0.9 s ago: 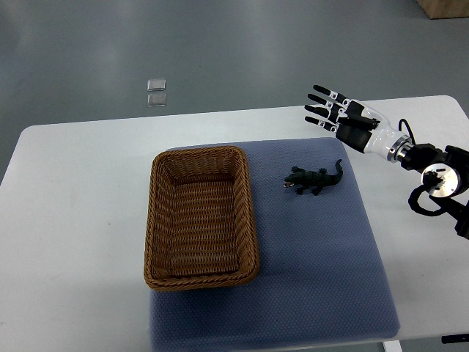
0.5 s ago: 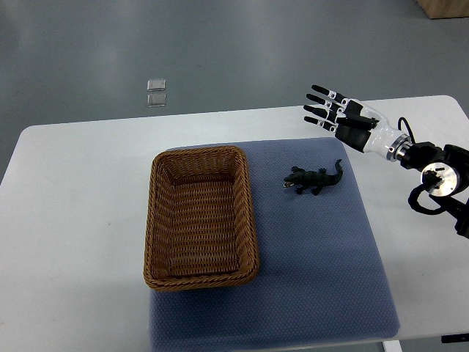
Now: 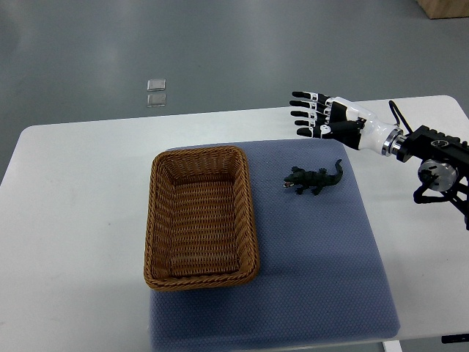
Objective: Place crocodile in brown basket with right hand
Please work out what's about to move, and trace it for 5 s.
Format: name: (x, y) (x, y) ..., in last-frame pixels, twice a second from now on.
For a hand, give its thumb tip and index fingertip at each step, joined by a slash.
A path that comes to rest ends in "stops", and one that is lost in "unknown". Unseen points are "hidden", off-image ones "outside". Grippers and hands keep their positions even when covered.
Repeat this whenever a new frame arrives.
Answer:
dark green toy crocodile: (314, 179) (314, 179) (314, 179) (314, 179) (314, 179) (314, 179) (315, 180) (315, 177) (313, 173) (309, 157) (283, 135)
white and black five-fingered robot hand: (322, 134)/(292, 94) (301, 143)/(279, 90) (321, 162)/(284, 124) (336, 179)/(287, 153) (330, 187)/(284, 163) (329, 191)/(286, 168) (328, 191)/(291, 172) (327, 188)/(291, 170) (326, 183)/(290, 166) (323, 168)/(287, 149) (298, 146)/(264, 121)

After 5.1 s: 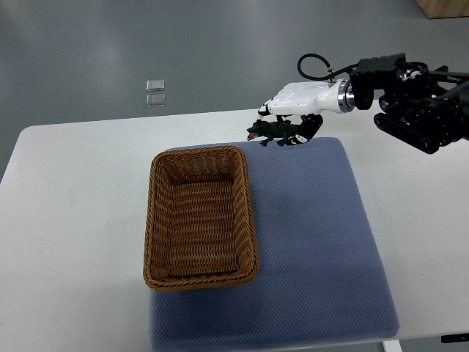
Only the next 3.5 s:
dark green toy crocodile: (277, 131) (210, 166) (184, 206) (195, 213) (195, 223) (196, 227) stops
white and black five-fingered robot hand: (292, 142)/(259, 115) (232, 174)/(188, 155) (206, 210)/(156, 205) (215, 210)/(168, 199) (217, 182)/(172, 145) (268, 140)/(227, 94) (334, 119)/(286, 79) (377, 117)/(317, 84)

